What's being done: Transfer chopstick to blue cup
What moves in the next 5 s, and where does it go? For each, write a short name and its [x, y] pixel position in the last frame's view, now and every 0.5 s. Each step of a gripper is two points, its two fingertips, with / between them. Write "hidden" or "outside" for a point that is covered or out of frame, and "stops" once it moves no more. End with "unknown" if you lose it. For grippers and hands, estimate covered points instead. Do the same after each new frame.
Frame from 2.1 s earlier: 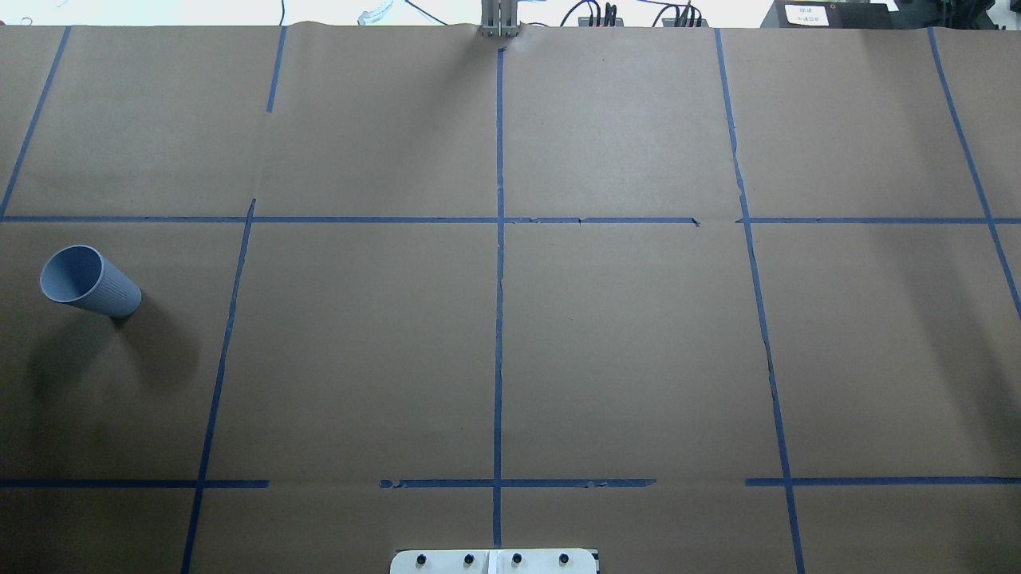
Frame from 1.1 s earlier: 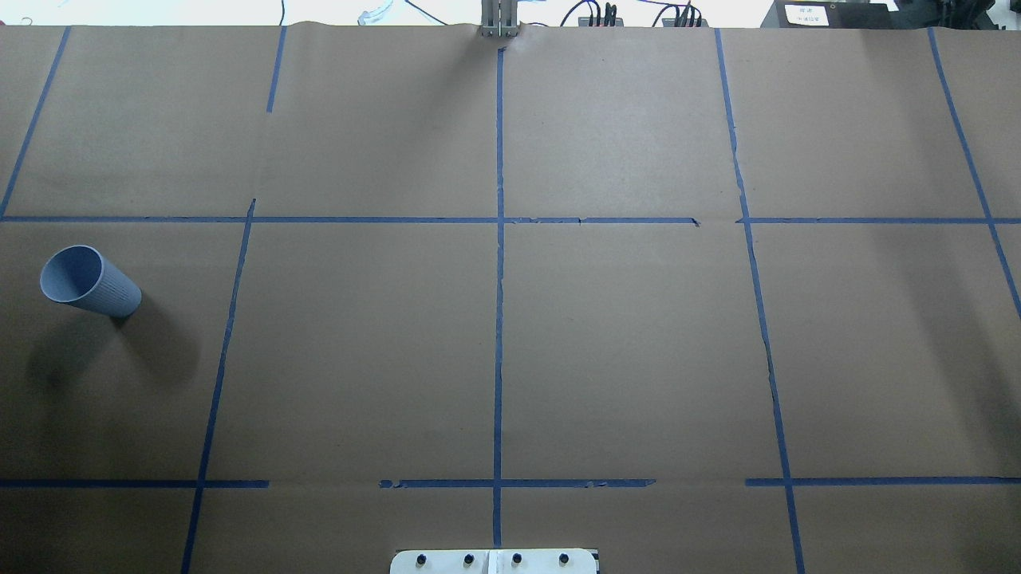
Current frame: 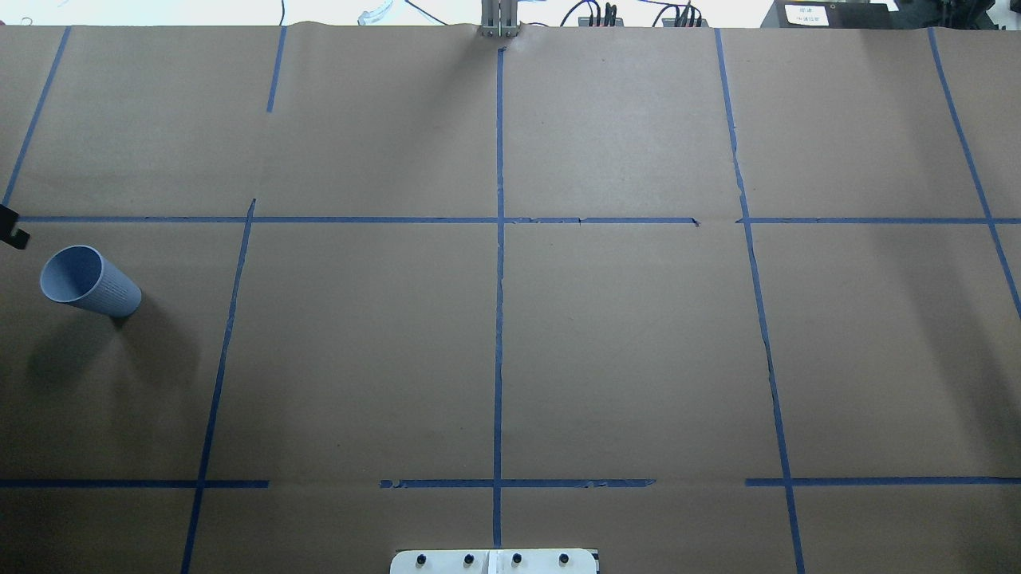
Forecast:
blue cup: [91, 282] [91, 282] [144, 253] [204, 221] [305, 206] [436, 220] [486, 235] [506, 243] stops
robot's left gripper: outside/[22, 243] outside/[59, 270] [47, 274]/[92, 278] [133, 233]/[135, 233] [283, 207]/[286, 207] [437, 217]/[440, 217] [474, 227]/[477, 227] [485, 240]/[488, 241] [482, 242]/[485, 242] [469, 239]/[485, 242] [405, 195]/[463, 202]

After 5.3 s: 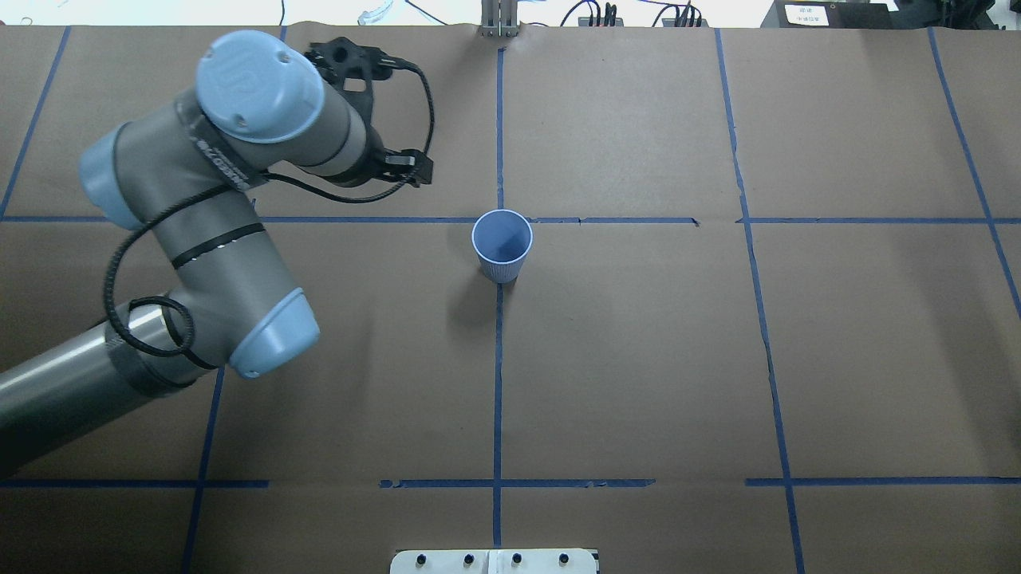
robot's left gripper: [351, 172]/[416, 178] [317, 166]/[382, 168] [315, 170]/[380, 171] [316, 171]/[381, 171] [316, 171]/[381, 170] [315, 171]/[380, 170] [315, 172]/[380, 171] [315, 175]/[379, 173] [307, 174]/[371, 172] [293, 168]/[357, 166] [289, 168]/[353, 165]
robot's right gripper: outside outside outside outside outside outside outside outside outside [790, 48]/[795, 46] [588, 90]/[594, 89]

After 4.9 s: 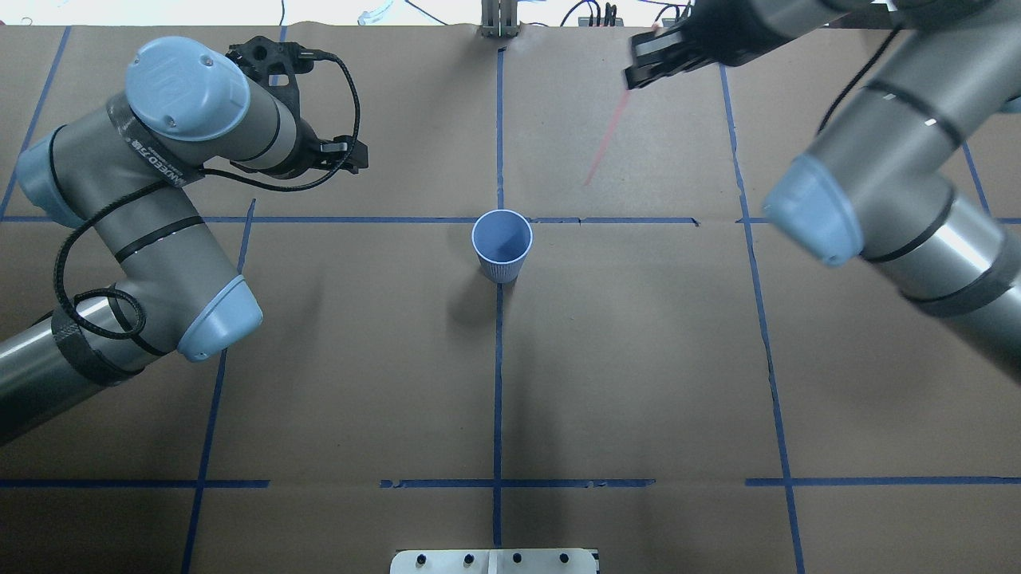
pink chopstick: [614, 123] [535, 142] [512, 179] [517, 195] [522, 209] stops
robot's left gripper: [290, 168]/[353, 165] [289, 168]/[353, 165] [289, 168]/[352, 166] [290, 169]/[352, 167] [271, 168]/[334, 170] [213, 176]/[275, 182] [57, 145]/[120, 161] outside outside outside outside
robot's right gripper: [630, 77]/[636, 76] [535, 118]/[541, 117] [515, 160]/[521, 159] [512, 182]/[523, 179] [513, 184]/[574, 170] [705, 126]/[765, 116] [970, 126]/outside outside outside outside outside

